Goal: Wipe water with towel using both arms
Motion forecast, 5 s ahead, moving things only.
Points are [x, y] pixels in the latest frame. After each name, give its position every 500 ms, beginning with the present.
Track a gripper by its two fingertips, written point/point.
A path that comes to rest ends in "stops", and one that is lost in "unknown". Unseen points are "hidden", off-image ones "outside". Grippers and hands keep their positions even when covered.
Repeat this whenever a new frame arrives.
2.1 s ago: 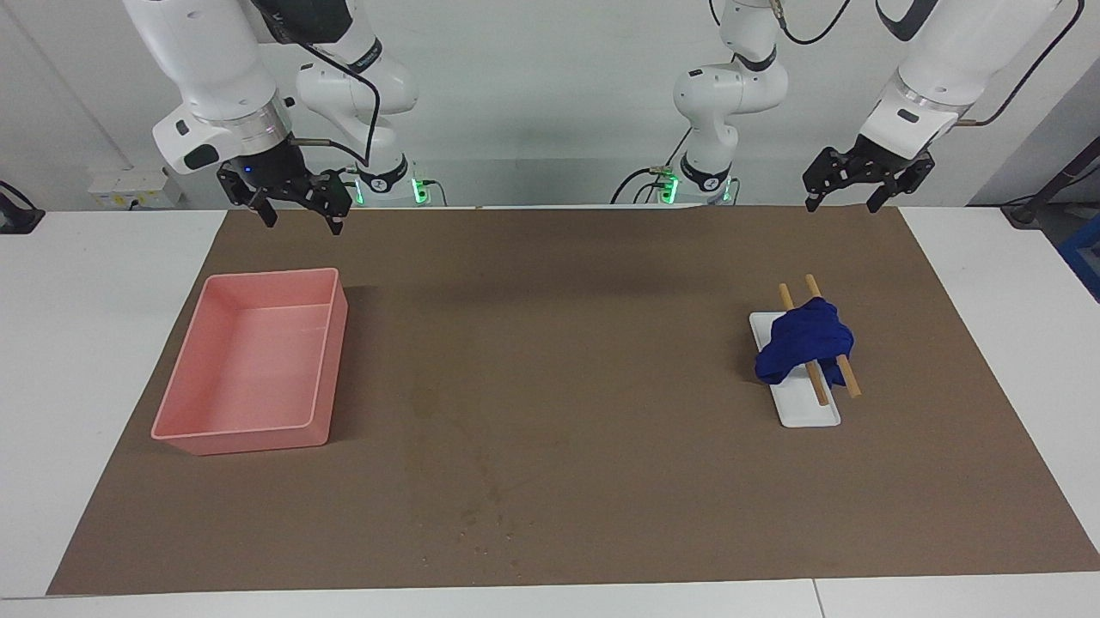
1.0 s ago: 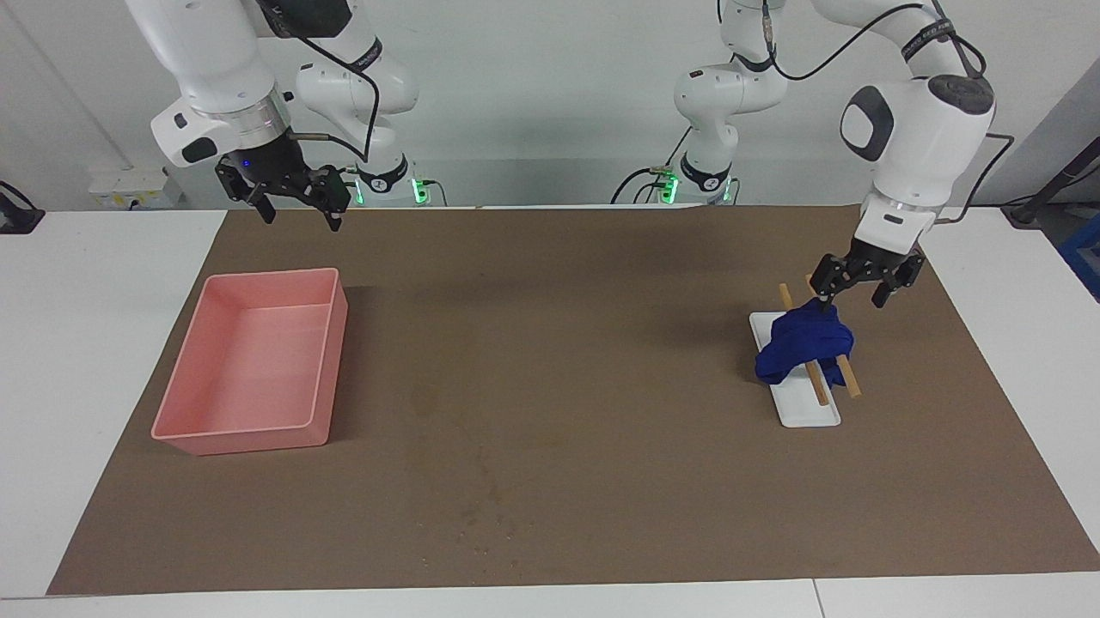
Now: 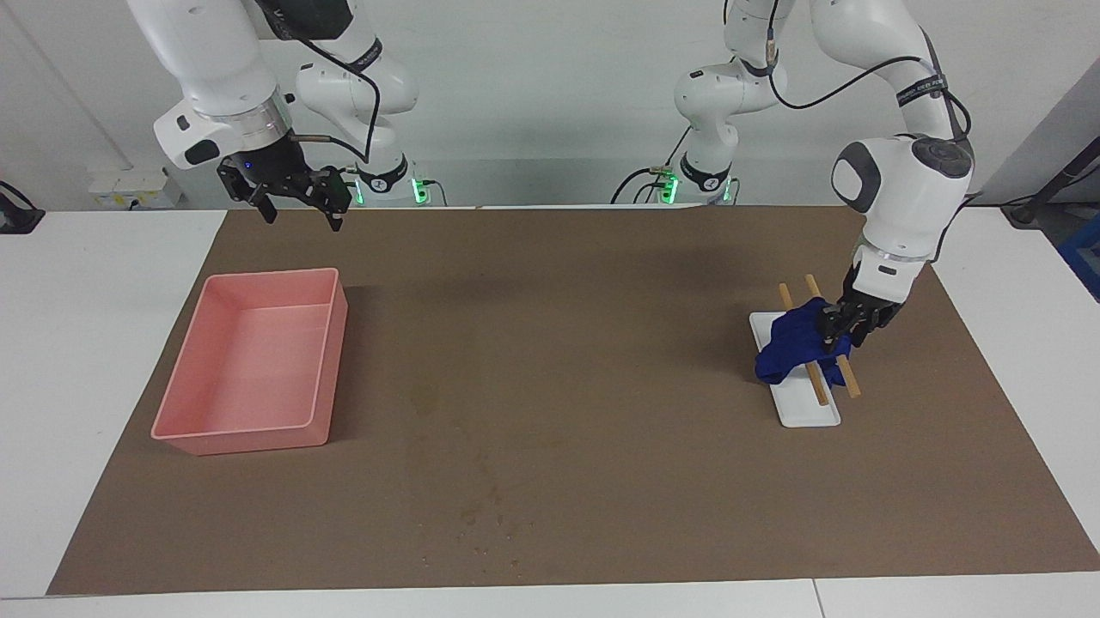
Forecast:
blue towel: [803, 340] [806, 340] [790, 326] [749, 309] [661, 315] [589, 306] [581, 285] [577, 274] [576, 273] [559, 280] [520, 305]
robot's left gripper: [830, 351]/[856, 345] [847, 348]/[851, 346] [836, 307]/[840, 305] [776, 289]/[776, 285] [703, 295]/[699, 290] [611, 277]/[609, 272] [593, 241]/[592, 237] [589, 230]/[588, 227] [591, 232]/[590, 229] [622, 249]/[611, 228] [683, 274]/[700, 256]
robot's right gripper: [275, 219]/[335, 226] [276, 218]/[336, 225] [277, 219]/[338, 226] [330, 222]/[387, 228] [438, 222]/[484, 228] [523, 241]/[554, 254] [553, 267]/[582, 284] [564, 273]/[589, 287] [570, 271]/[576, 274] [556, 276]/[562, 279] [520, 296]/[526, 298]

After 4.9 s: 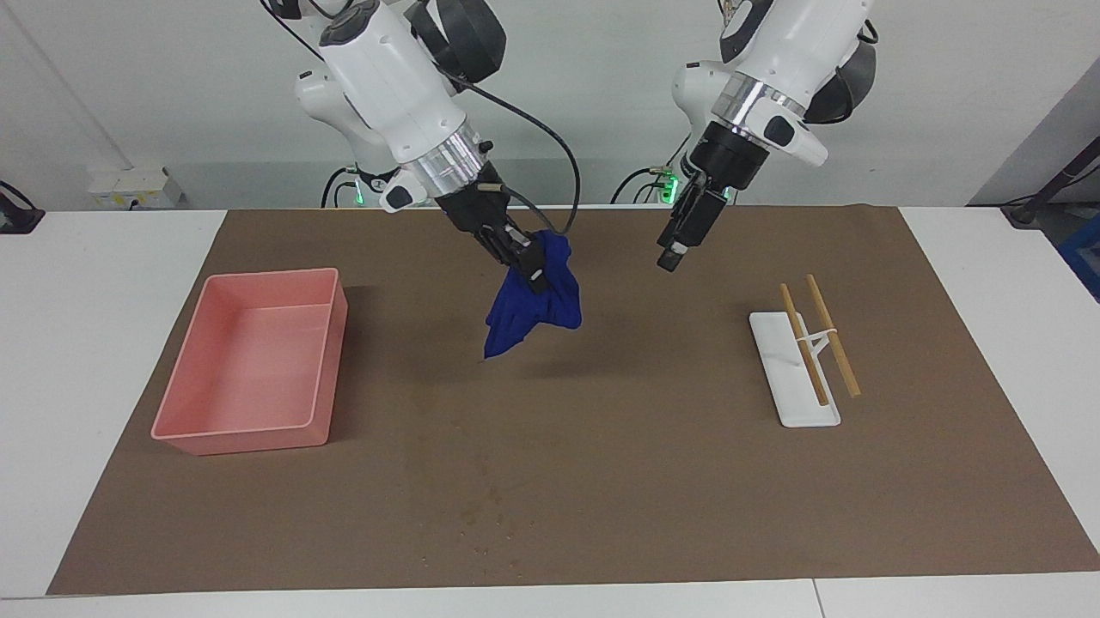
blue towel: [536, 295] [455, 346] [416, 398] [420, 404] [421, 400] [422, 366] [412, 303] [379, 258] [333, 260] [284, 281] [273, 305]
robot's left gripper: [674, 271]/[680, 252] [733, 262]/[783, 254] [788, 248]/[848, 251] [813, 245]/[872, 247] [808, 244]/[867, 247] [810, 239]/[868, 240] stops
robot's right gripper: [529, 290]/[535, 293] [447, 345]/[454, 346] [408, 398]/[415, 399] [417, 409]/[423, 411] [419, 407]/[425, 409] [421, 362]/[427, 364] [411, 295]/[417, 297] [367, 238]/[374, 240] [283, 255]/[291, 258] [248, 289]/[256, 291] [269, 288]/[278, 291]

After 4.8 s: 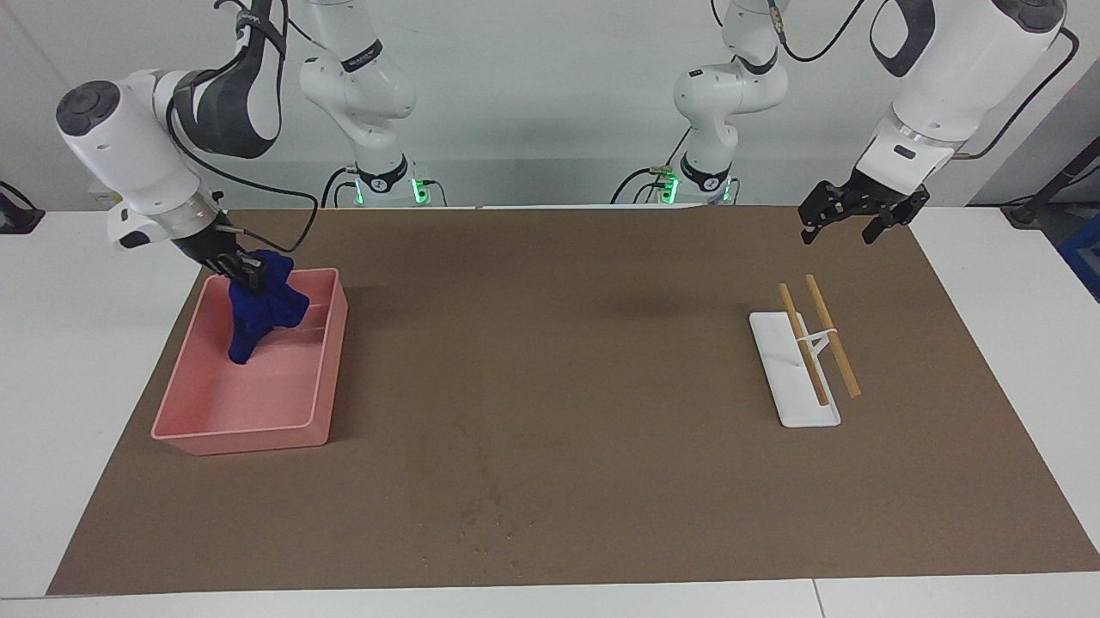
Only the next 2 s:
blue towel: [263, 304] [291, 307] [292, 317] stops
robot's right gripper: [266, 289]/[274, 291] [248, 279]/[279, 287] [223, 240]/[280, 249] [247, 212]/[310, 218] [254, 213]/[316, 218]

